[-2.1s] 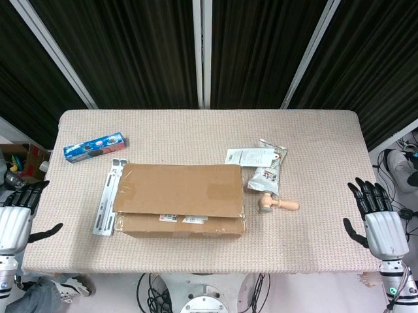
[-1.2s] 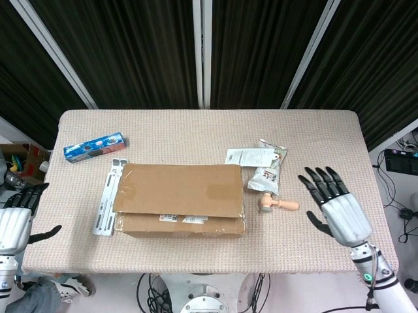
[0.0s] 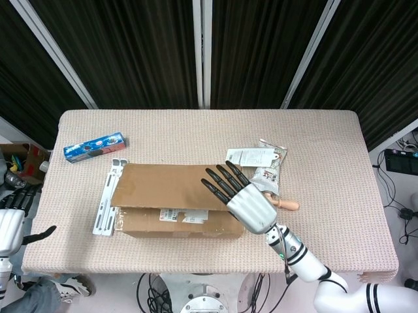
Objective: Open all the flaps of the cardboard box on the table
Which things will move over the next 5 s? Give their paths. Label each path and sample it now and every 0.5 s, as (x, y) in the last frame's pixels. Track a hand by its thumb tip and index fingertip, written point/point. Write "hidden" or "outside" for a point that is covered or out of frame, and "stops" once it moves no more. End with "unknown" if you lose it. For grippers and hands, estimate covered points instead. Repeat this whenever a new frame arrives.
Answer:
cardboard box: (181, 201) (181, 198) (180, 188) (181, 194) (181, 199) (181, 199) (181, 199) (181, 199) (180, 206) (179, 213) (181, 207)
left robot hand: (56, 226)/(42, 185) (54, 226)/(41, 183) (53, 226)/(39, 183) (80, 215)/(68, 173) (137, 192)/(140, 147) (166, 185)/(170, 168) (164, 188)/(168, 172) (158, 192)/(170, 173) (143, 202)/(166, 185) (136, 218)/(162, 197) (142, 217)/(159, 176)
right robot hand: (229, 210)/(202, 180) (222, 170)/(200, 140) (219, 141)/(200, 109) (263, 150)/(259, 119) (348, 181)/(371, 151) (382, 192)/(408, 165) (381, 188)/(406, 158) (381, 183)/(406, 151) (372, 184)/(396, 152) (365, 186)/(387, 152) (363, 186)/(383, 153)

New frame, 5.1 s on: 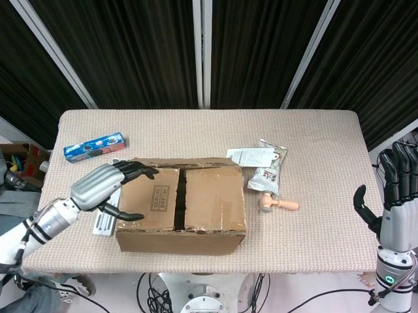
cardboard box: (181, 205) (181, 205) (181, 205) (178, 206) (177, 207) (174, 207) (167, 207) (160, 206) (158, 206) (161, 206) (162, 206)
left robot hand: (143, 217)/(158, 171) (186, 225)/(194, 174) (186, 229)/(194, 178) (178, 226)/(185, 177) (176, 224)/(184, 174) (165, 214)/(167, 160) (145, 209)/(141, 152) (121, 205)/(111, 148) (92, 190)/(73, 138) (56, 191)/(36, 144) (40, 219)/(21, 173)
right robot hand: (363, 186)/(383, 153) (368, 187)/(389, 154) (373, 188)/(398, 155) (367, 188)/(394, 156) (365, 187)/(394, 156) (364, 188)/(394, 157) (358, 189)/(387, 157) (351, 188)/(378, 156) (346, 188)/(370, 156) (310, 194)/(311, 165) (227, 204)/(202, 172)

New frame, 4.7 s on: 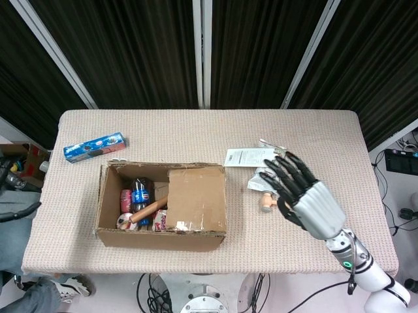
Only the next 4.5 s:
cardboard box: (162, 206) (162, 206) (162, 206) (162, 206) (162, 206) (162, 206) (162, 206) (164, 206) (171, 205) (169, 205)
left robot hand: (40, 203)/(21, 156) (41, 229)/(21, 184) (40, 231)/(21, 185) (39, 231)/(20, 185) (40, 231)/(22, 185) (45, 228)/(28, 183) (59, 222)/(41, 177) (68, 222)/(53, 175) (69, 222)/(54, 176) (67, 230)/(49, 182)
right robot hand: (280, 200)/(260, 173) (191, 207)/(164, 171) (145, 209)/(130, 180) (157, 207)/(148, 171) (163, 207)/(152, 178) (170, 202)/(155, 168) (193, 189)/(176, 153) (236, 191)/(212, 147) (297, 179)/(279, 136) (352, 208)/(346, 176)

